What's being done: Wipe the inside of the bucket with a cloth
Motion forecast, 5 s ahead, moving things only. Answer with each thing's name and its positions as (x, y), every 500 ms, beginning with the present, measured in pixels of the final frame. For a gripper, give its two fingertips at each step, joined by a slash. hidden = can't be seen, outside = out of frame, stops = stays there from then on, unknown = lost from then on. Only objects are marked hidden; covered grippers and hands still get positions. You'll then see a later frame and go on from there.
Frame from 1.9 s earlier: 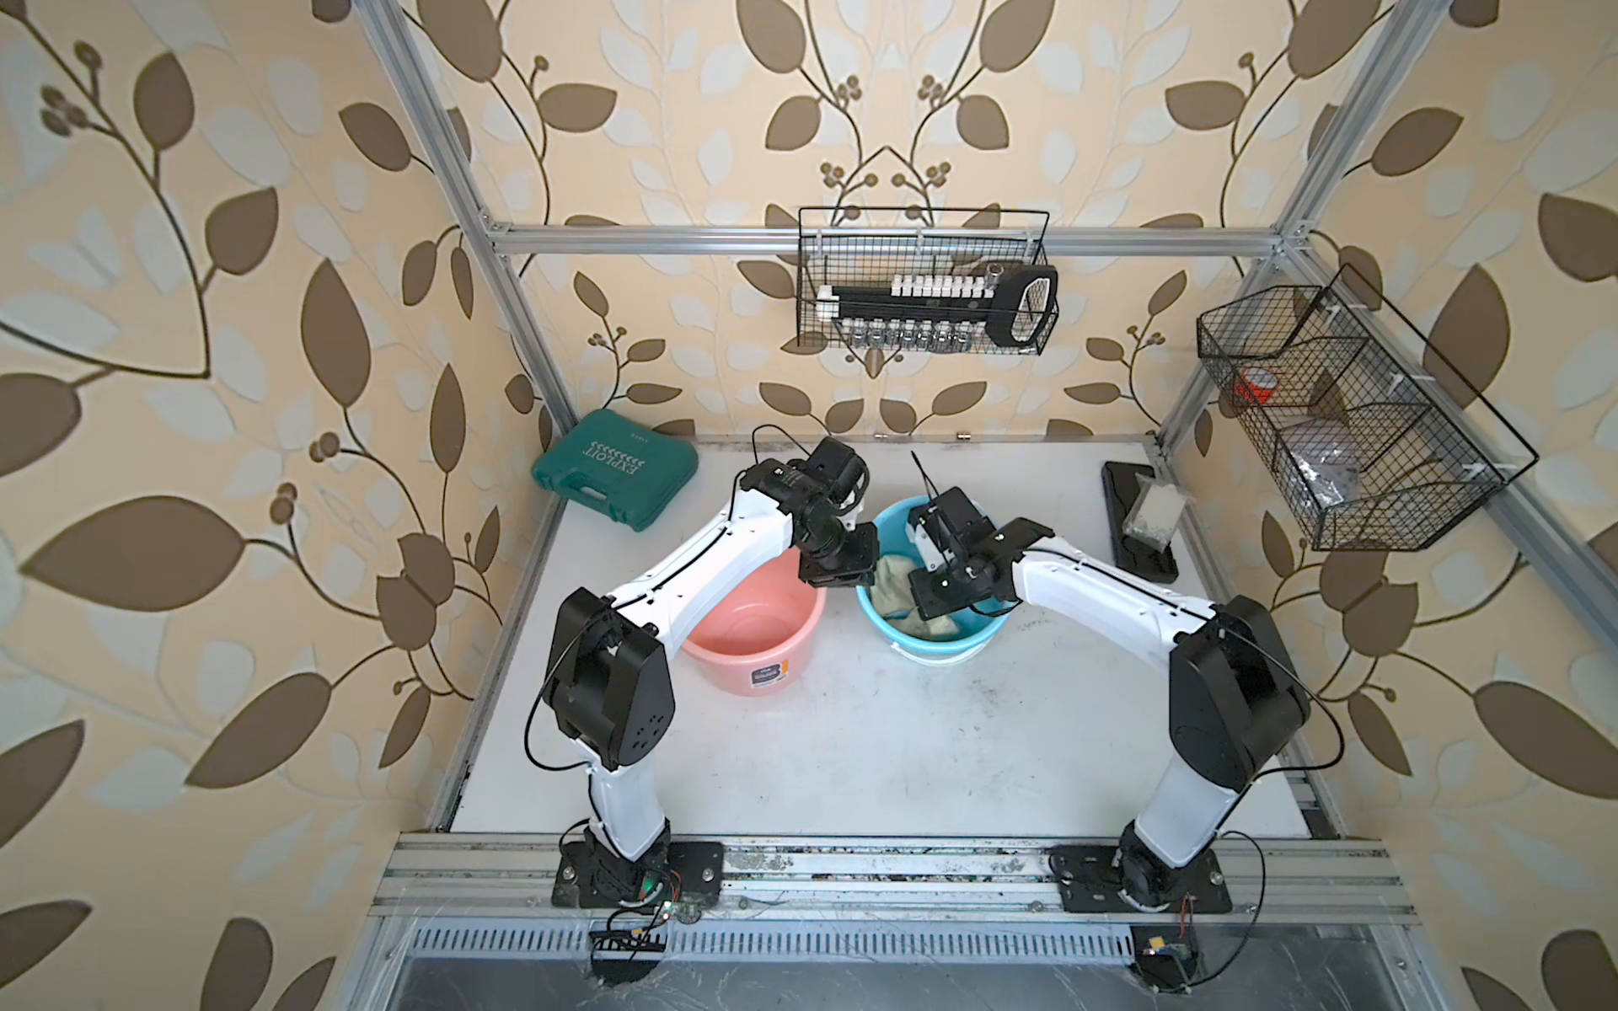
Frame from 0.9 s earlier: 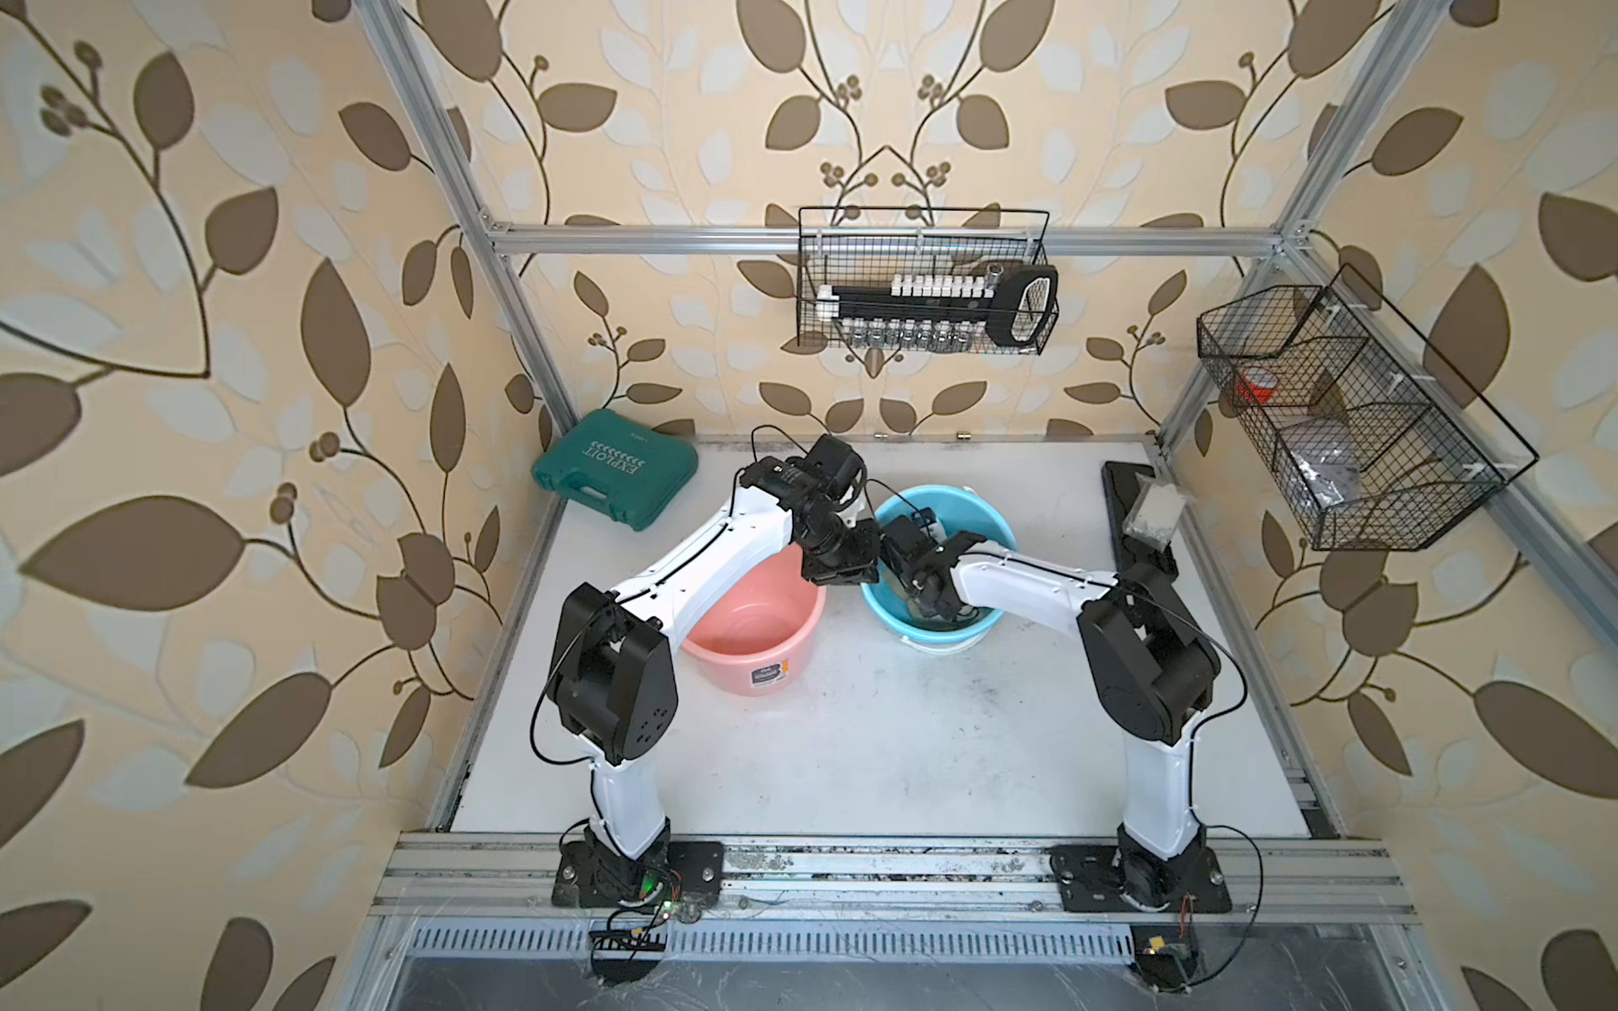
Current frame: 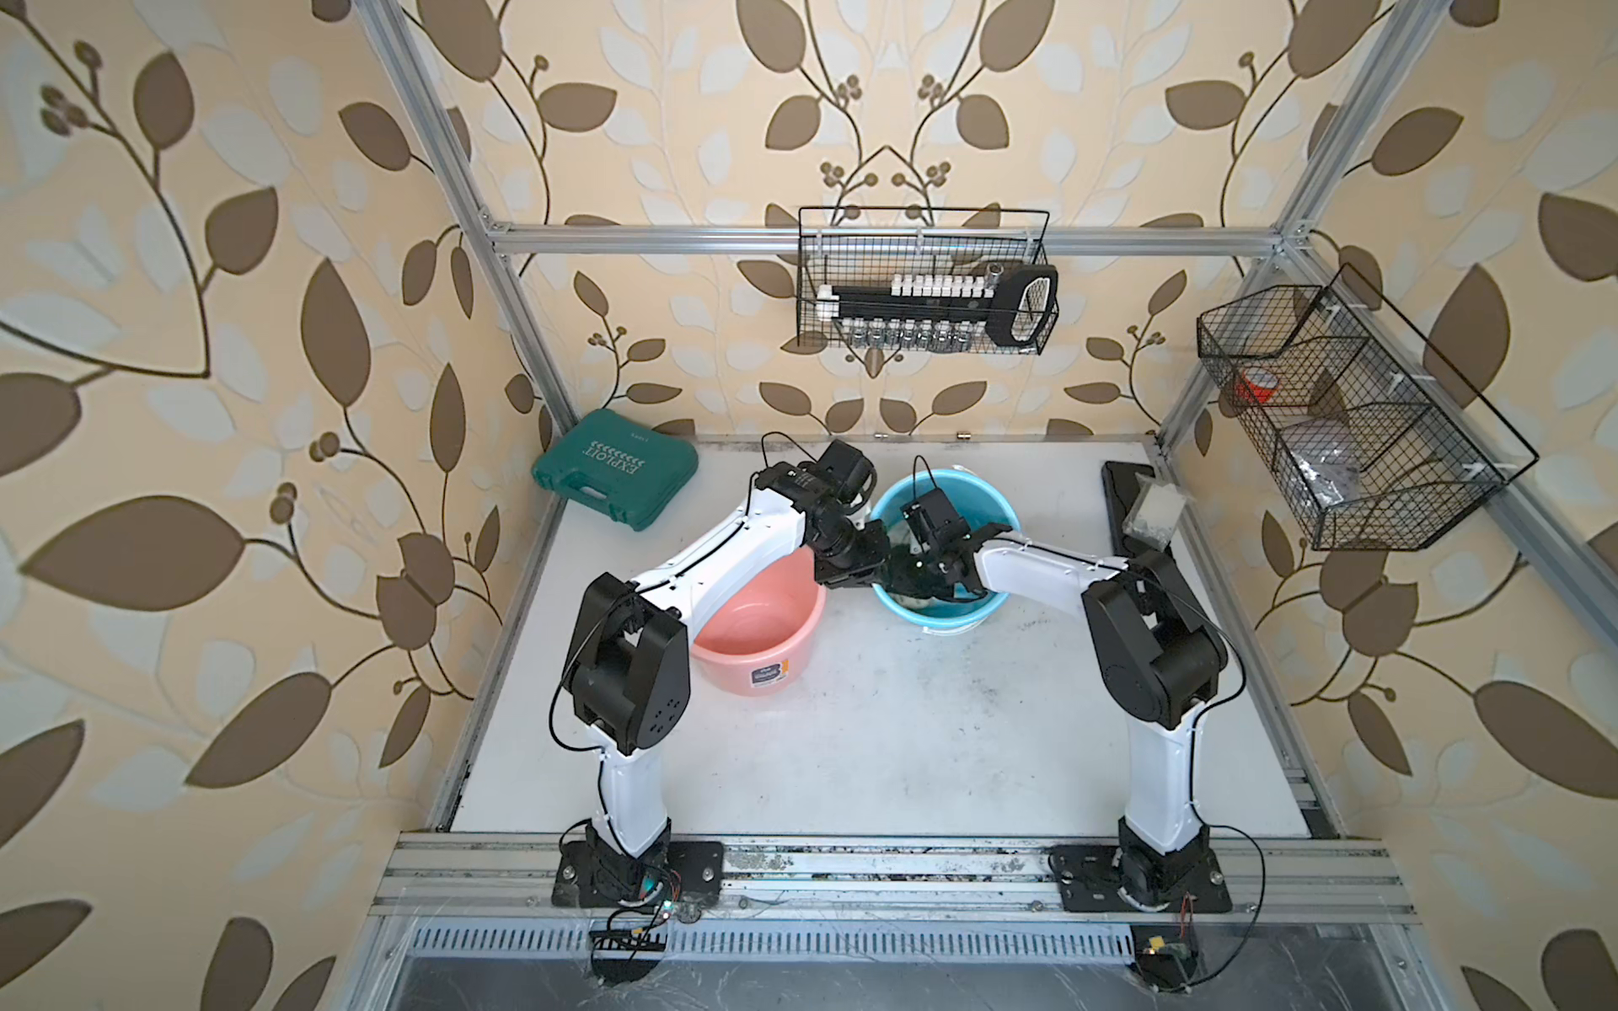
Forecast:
pale yellow cloth: (918, 581) (910, 579) (913, 581) (935, 586) (1029, 600) (1065, 593) (970, 558) stops
robot's left gripper: (883, 586)/(888, 585) (879, 587)/(885, 586) (879, 583)/(884, 583) (879, 579)/(884, 578) (885, 570)/(890, 570) (873, 564)/(879, 563) (881, 571)/(886, 570) (893, 582)/(898, 581) (887, 559)/(892, 558) (865, 557)/(870, 557) (861, 569)/(866, 568)
robot's right gripper: (895, 583)/(895, 583) (885, 583)/(885, 583) (889, 595)/(889, 595) (932, 620)/(932, 620) (997, 613)/(997, 613) (1120, 581)/(1120, 581) (983, 540)/(983, 540) (966, 518)/(966, 518) (1024, 526)/(1024, 526) (1029, 555)/(1029, 555) (980, 520)/(980, 520)

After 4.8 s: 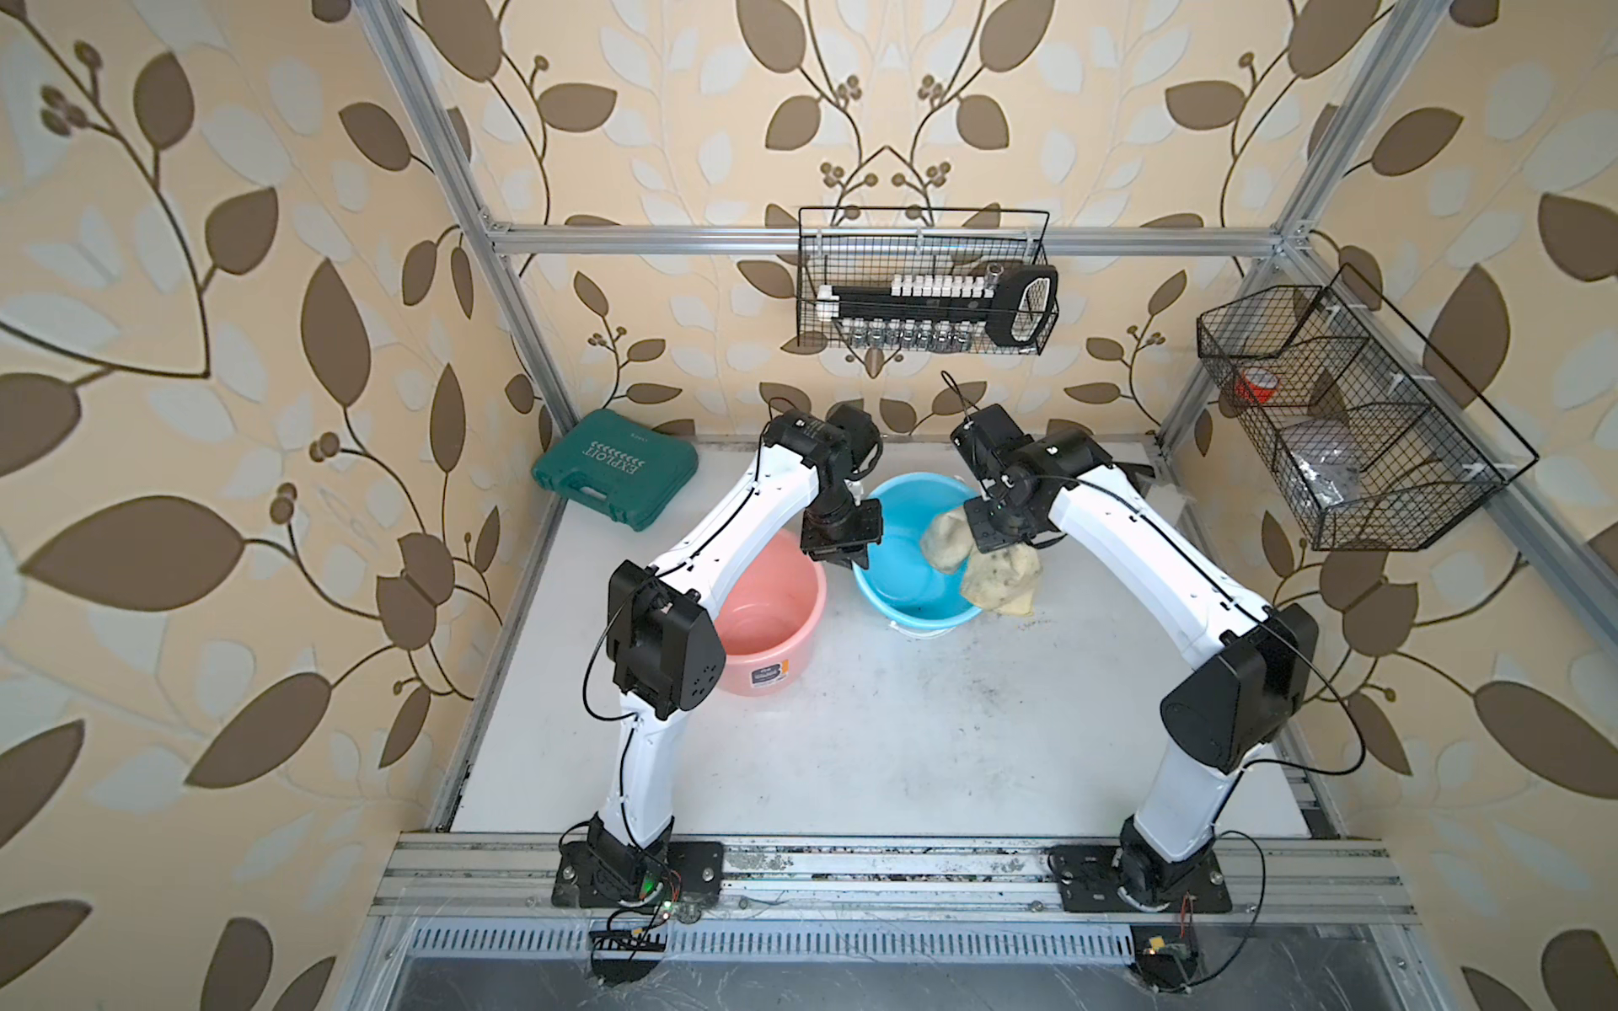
pale yellow cloth: (988, 564) (938, 554) (959, 549) (960, 543) (956, 536) (951, 530) (955, 545) (961, 565) (980, 565) (1009, 552) (991, 551)
robot's right gripper: (1004, 531)/(1004, 531) (936, 512)/(936, 512) (984, 510)/(984, 510) (1006, 545)/(1006, 545) (974, 578)/(974, 578) (974, 495)/(975, 495) (975, 514)/(975, 513) (1004, 555)/(1004, 555) (1048, 550)/(1049, 550) (1127, 548)/(1127, 548) (989, 509)/(989, 509)

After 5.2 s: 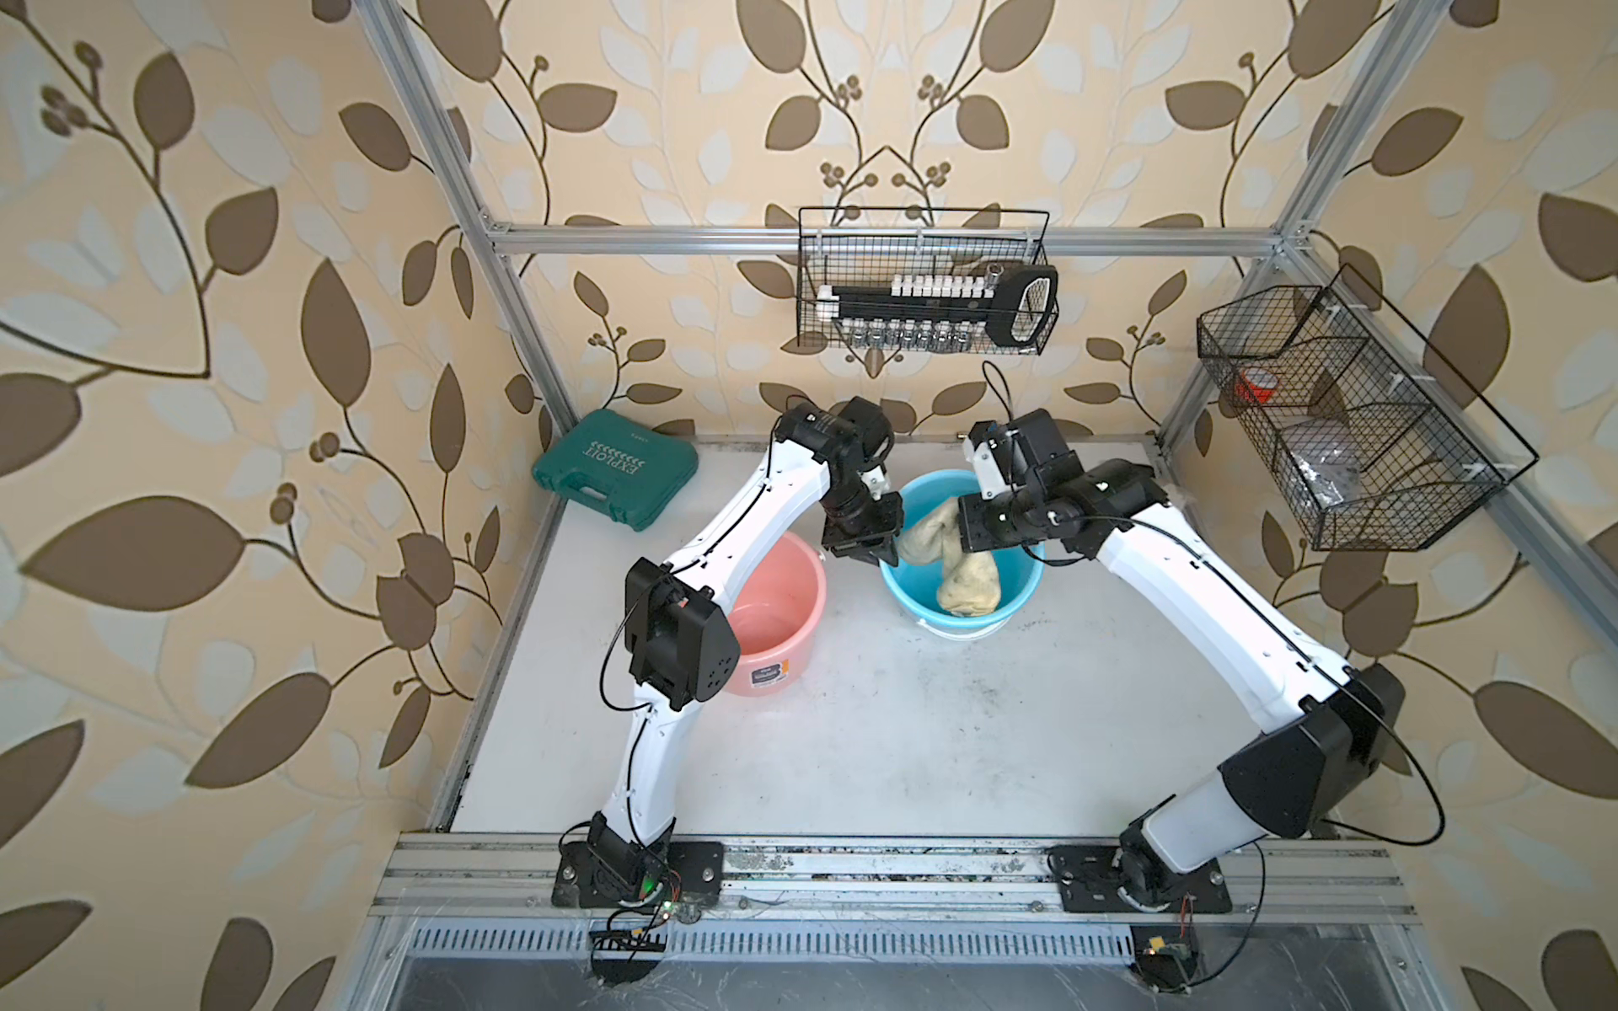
pale yellow cloth: (956, 559) (960, 575) (951, 577) (940, 576) (928, 574) (930, 576) (937, 579) (934, 576) (916, 561) (919, 569) (927, 576)
robot's right gripper: (966, 525)/(966, 525) (974, 538)/(974, 537) (958, 568)/(958, 568) (964, 573)/(964, 573) (956, 585)/(956, 585) (935, 580)/(935, 580) (975, 575)/(975, 575) (981, 590)/(981, 590) (903, 595)/(903, 595) (907, 610)/(907, 610) (959, 575)/(959, 575)

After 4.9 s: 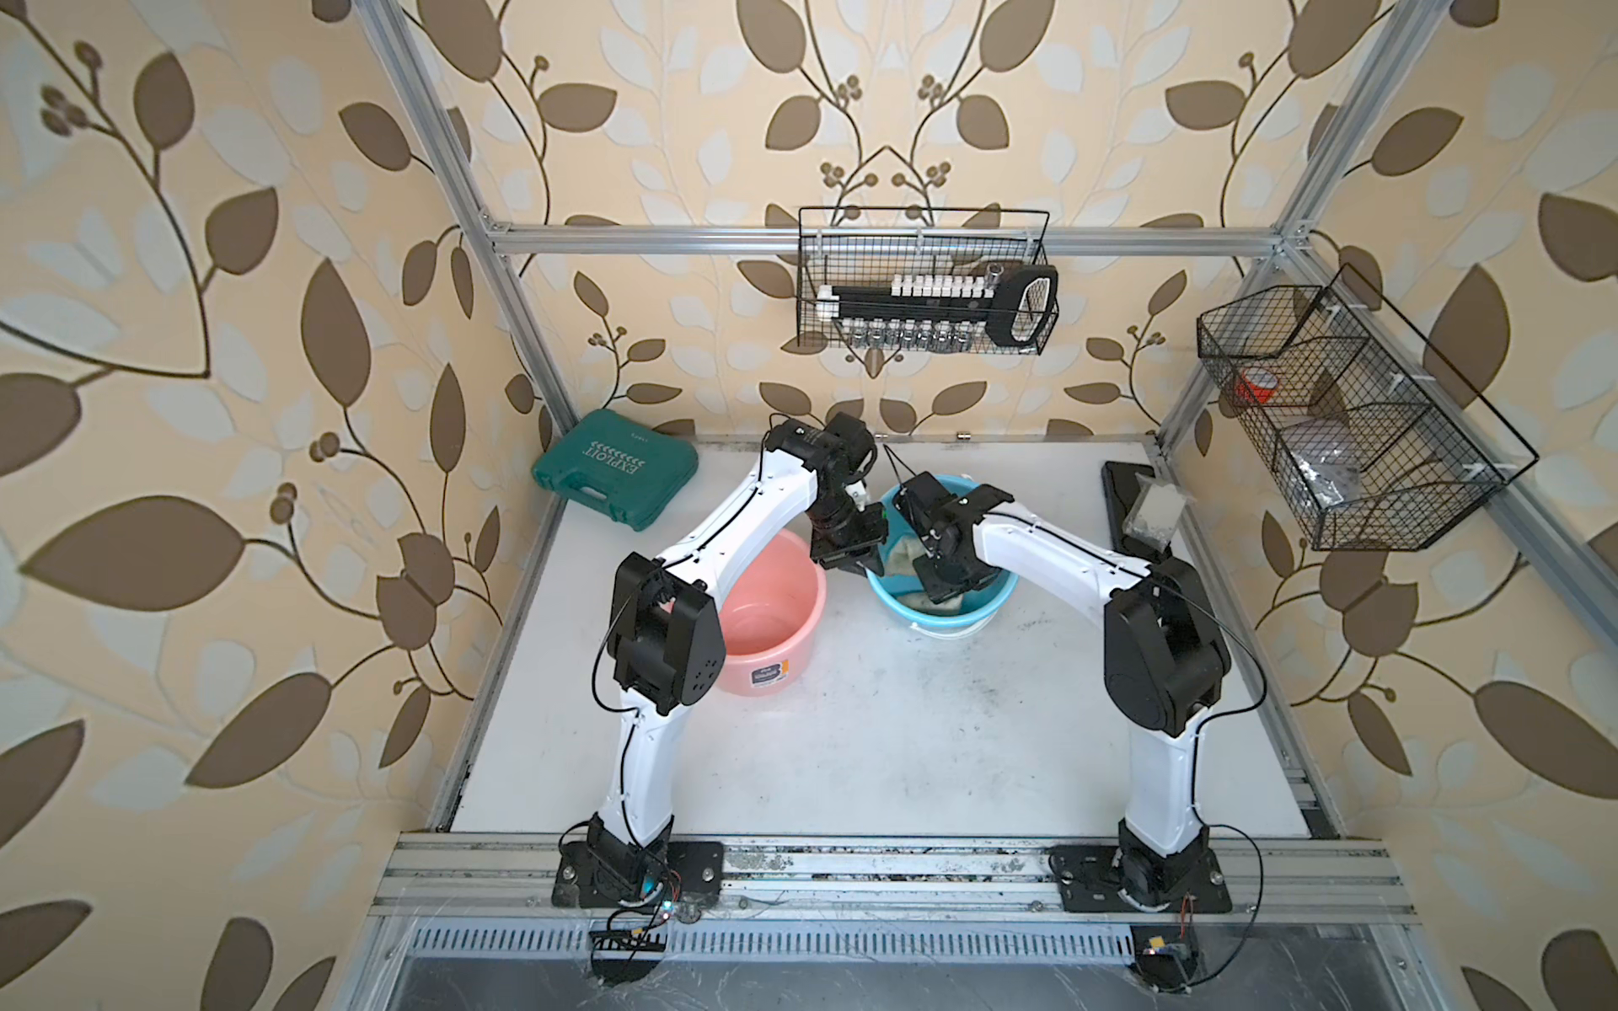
pale yellow cloth: (925, 579) (933, 565) (941, 551) (958, 561) (923, 576) (963, 551) (986, 553) (1049, 565) (1112, 576) (1069, 576) (1067, 574)
robot's left gripper: (877, 576)/(882, 574) (876, 569)/(881, 567) (885, 582)/(889, 581) (877, 557)/(883, 556) (864, 554)/(870, 553) (871, 545)/(876, 544) (873, 545)/(878, 544) (866, 545)/(871, 544) (879, 551)/(885, 550) (886, 565)/(892, 563) (885, 561)/(909, 553)
robot's right gripper: (954, 583)/(954, 583) (963, 548)/(964, 548) (957, 506)/(958, 506) (997, 519)/(997, 519) (953, 579)/(953, 579) (1004, 518)/(1004, 518) (1028, 538)/(1028, 538) (1102, 557)/(1103, 557) (1136, 545)/(1136, 545) (1097, 545)/(1097, 545) (1093, 542)/(1093, 542)

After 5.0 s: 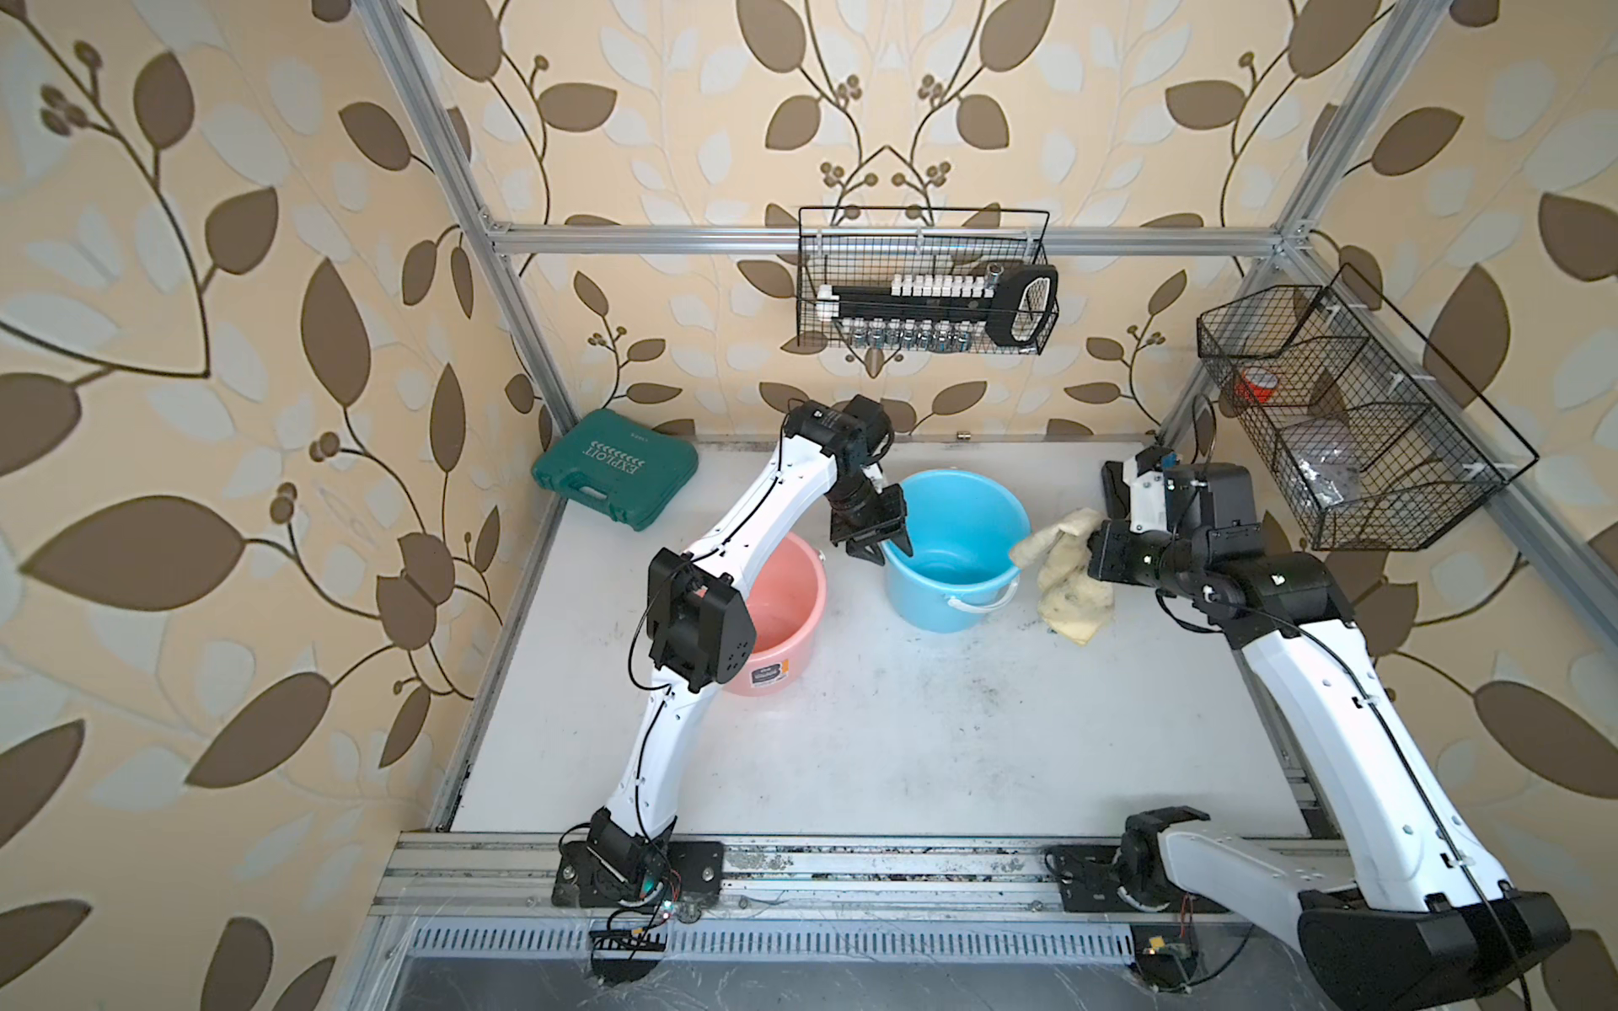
pink bucket: (748, 609) (748, 609) (748, 609) (748, 609) (748, 607) (769, 594) (786, 576) (824, 587) stops
pale yellow cloth: (1067, 574) (1025, 564) (925, 568) (877, 586) (871, 588) (880, 576) (881, 565) (834, 532) (837, 552) (839, 559) (841, 565)
robot's left gripper: (885, 561)/(909, 553) (812, 516)/(877, 502) (646, 565)/(714, 535) (653, 579)/(715, 557) (670, 575)/(710, 564) (690, 571)/(706, 566) (709, 566)/(715, 564) (753, 570)/(759, 568) stops
robot's right gripper: (1093, 542)/(1093, 542) (1060, 525)/(1060, 525) (927, 533)/(927, 533) (883, 551)/(883, 551) (873, 554)/(874, 554) (885, 546)/(885, 546) (905, 538)/(905, 538) (837, 477)/(837, 477) (833, 524)/(833, 524) (796, 518)/(796, 518) (784, 535)/(784, 535)

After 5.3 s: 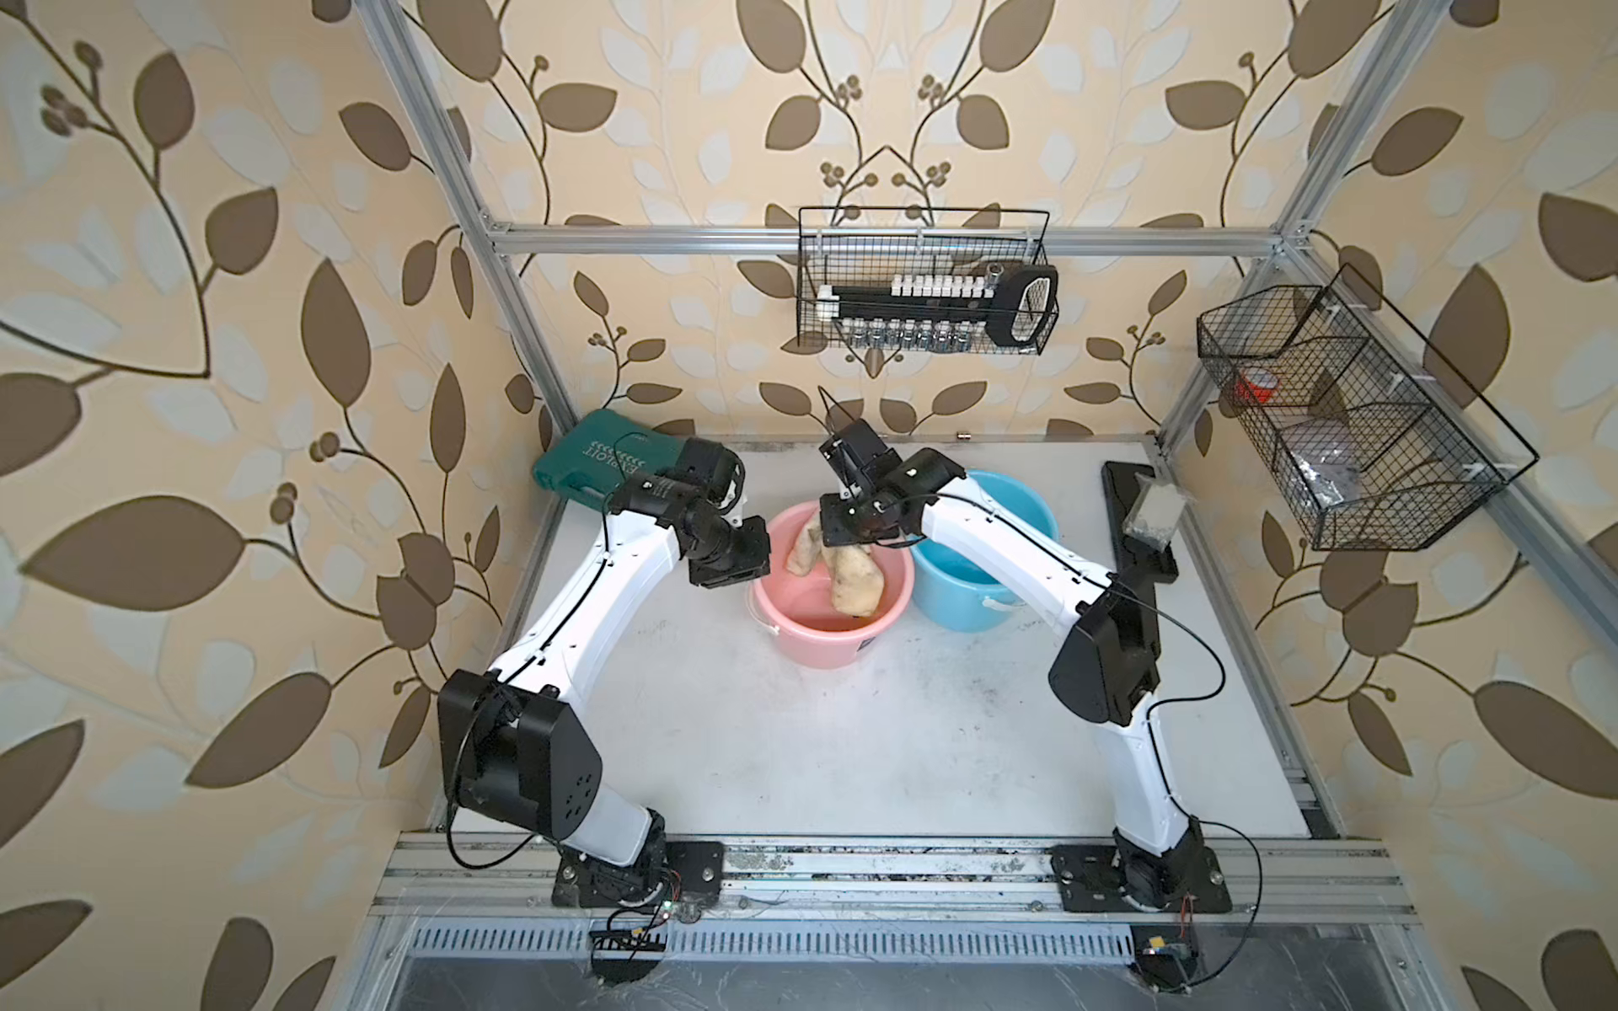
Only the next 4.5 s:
pale yellow cloth: (842, 569) (846, 538) (806, 543) (822, 552) (854, 560) (834, 591) (837, 599) (835, 595) (825, 592) (819, 591)
robot's right gripper: (837, 530)/(837, 530) (871, 506)/(871, 506) (800, 504)/(800, 504) (774, 530)/(774, 530) (871, 523)/(871, 523) (839, 569)/(839, 569) (847, 581)/(847, 581) (860, 588)/(860, 588) (854, 606)/(854, 606) (820, 642)/(820, 642)

